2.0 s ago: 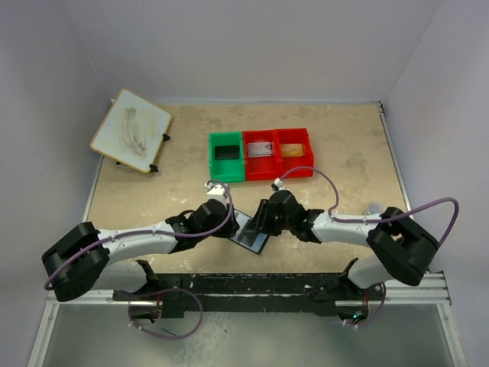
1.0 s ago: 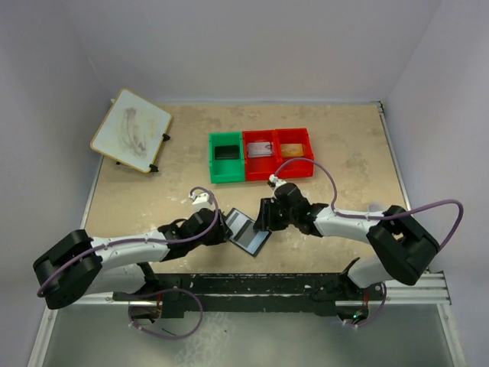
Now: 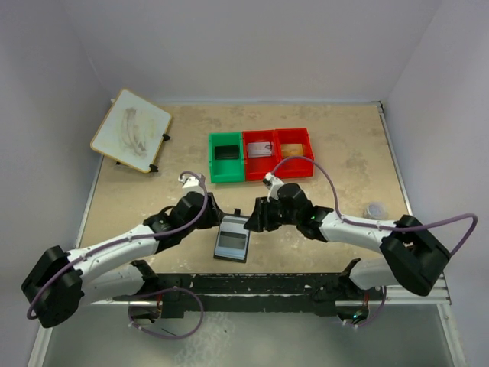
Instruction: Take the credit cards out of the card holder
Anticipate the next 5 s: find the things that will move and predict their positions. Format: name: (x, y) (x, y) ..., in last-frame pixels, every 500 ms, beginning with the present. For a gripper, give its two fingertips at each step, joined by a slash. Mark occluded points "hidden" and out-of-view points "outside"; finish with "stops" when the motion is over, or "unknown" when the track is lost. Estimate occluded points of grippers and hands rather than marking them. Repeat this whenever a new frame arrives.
black credit card: (232, 241) (232, 241) (232, 241) (233, 241) (233, 241) (232, 239) (232, 238) (233, 231) stops
robot's left gripper: (214, 216)/(224, 214) (223, 240)/(229, 240) (226, 247)/(231, 248) (225, 248)/(229, 249) (225, 247)/(229, 248) (224, 247)/(228, 248) stops
robot's right gripper: (244, 227)/(251, 225) (236, 234)/(241, 231) (235, 236)/(240, 233) (237, 233)/(240, 230) (237, 234)/(239, 233) (236, 231)/(236, 231) (236, 228)/(236, 228) (238, 224)/(239, 224) (234, 221)/(237, 219) (231, 224)/(233, 220) (230, 229)/(232, 226)

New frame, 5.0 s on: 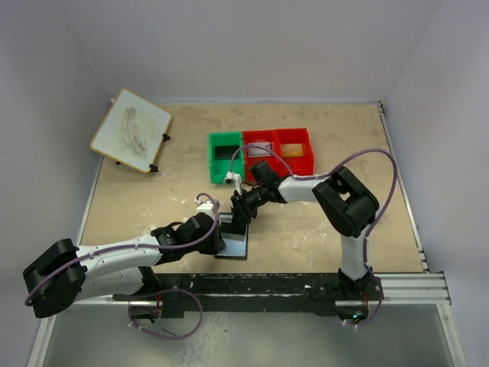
black credit card: (233, 229) (233, 229) (232, 226) (232, 218) (236, 208) (237, 202) (233, 188) (226, 183) hidden hidden hidden
robot's left gripper: (221, 245)/(225, 245) (221, 245)/(224, 245) (220, 244)/(223, 245) (215, 244)/(219, 245) (208, 240)/(213, 240) (202, 232)/(209, 232) (182, 213)/(204, 208) (155, 198)/(180, 187) (150, 197)/(175, 188) stops
robot's right gripper: (230, 229)/(232, 226) (231, 230)/(231, 230) (232, 224)/(232, 224) (233, 213)/(233, 213) (236, 204)/(236, 204) (239, 198)/(239, 198) (238, 189)/(238, 189) (233, 172)/(233, 172) (223, 162)/(223, 162) (225, 154)/(225, 154) (224, 150)/(224, 150)

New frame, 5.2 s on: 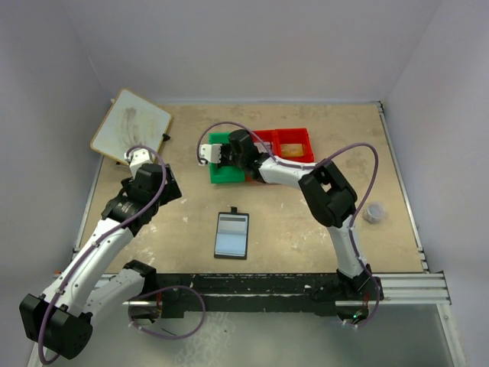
black card holder with clear pockets: (231, 236) (231, 236) (231, 236) (231, 236) (231, 236) (231, 236) (231, 236) (231, 236) (231, 236) (235, 236) (245, 236)
robot's left gripper: (148, 196)/(173, 187) (149, 196)/(174, 187) (149, 196)/(174, 188) (151, 196)/(175, 188) (151, 197)/(176, 188) (152, 196)/(177, 188) (154, 196)/(178, 188) (166, 193)/(189, 187) (199, 225)/(215, 220) (220, 242)/(228, 240) (252, 252)/(258, 252)
robot's right gripper: (223, 149)/(223, 149) (223, 147)/(223, 147) (225, 150)/(225, 148) (227, 156)/(227, 149) (228, 156)/(227, 145) (228, 154)/(229, 143) (229, 150)/(231, 137) (236, 160)/(248, 151) (230, 221)/(238, 220) (232, 235)/(238, 237) (242, 220)/(250, 224)

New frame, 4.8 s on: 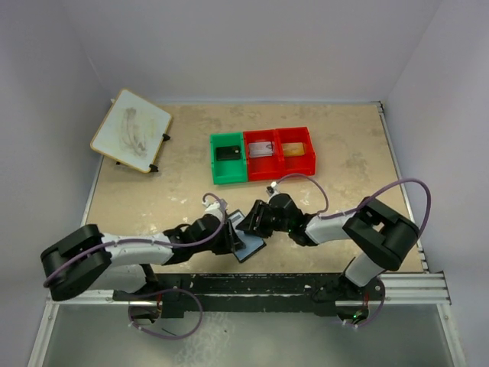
black card holder with clear pockets: (241, 236) (248, 235) (248, 232) stops
silver card with black stripe: (235, 226) (241, 226) (241, 222) (241, 222) (241, 222) (241, 222) (244, 223) (246, 226) stops
robot's left gripper: (239, 248)/(245, 247) (249, 251)/(259, 252) (220, 211)/(232, 212) (232, 215)/(242, 217) (235, 217)/(243, 220) (236, 218)/(242, 220) (236, 218)/(242, 220) (236, 218)/(242, 219) (237, 219)/(242, 220) stops
robot's right gripper: (237, 227)/(245, 230) (251, 214)/(261, 217) (247, 216)/(254, 218) (241, 225)/(247, 228) (243, 224)/(248, 229) (248, 224)/(249, 225) (252, 223)/(252, 223) (255, 231)/(255, 231) (251, 227)/(253, 230) stops

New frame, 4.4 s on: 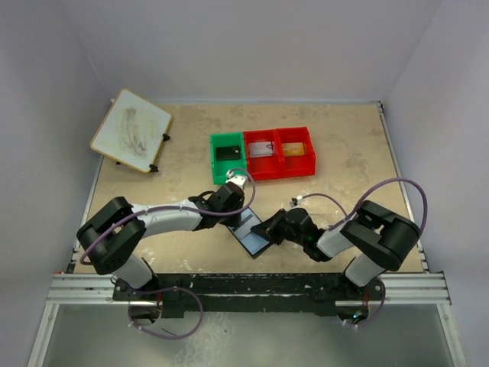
robot's right gripper: (252, 228)/(252, 229) (251, 229)/(251, 229) (252, 228)/(252, 228) (255, 221)/(255, 221) (248, 219)/(248, 219) (247, 218)/(248, 218) (247, 216)/(248, 216) (245, 218)/(246, 218) (244, 218)/(244, 219) (248, 221)/(248, 221) (252, 226)/(254, 228)

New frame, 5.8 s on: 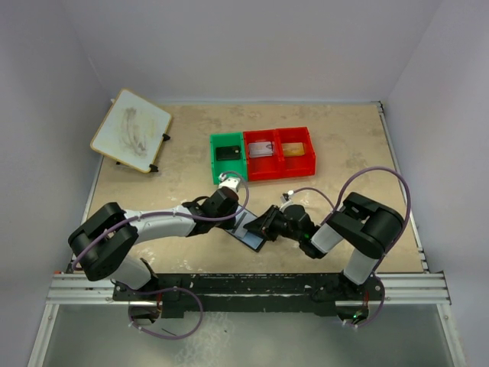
silver card with black stripe: (244, 226) (244, 226) (244, 226) (246, 227) (248, 229) (248, 229) (249, 230) (250, 230) (253, 231) (258, 226) (262, 221)
robot's left gripper: (233, 221)/(236, 222) (233, 223)/(235, 224) (232, 223)/(235, 224) (232, 224)/(235, 225) (232, 224)/(235, 225) (239, 221)/(245, 223) stops
robot's right gripper: (244, 226)/(246, 227) (246, 227)/(247, 228) (244, 225)/(244, 226) (247, 228)/(247, 228) (250, 230)/(250, 230) (249, 230)/(249, 230) (250, 230)/(250, 231) (251, 230)/(251, 230) (254, 233)/(254, 233) (252, 231)/(252, 231) (257, 231)/(257, 231)

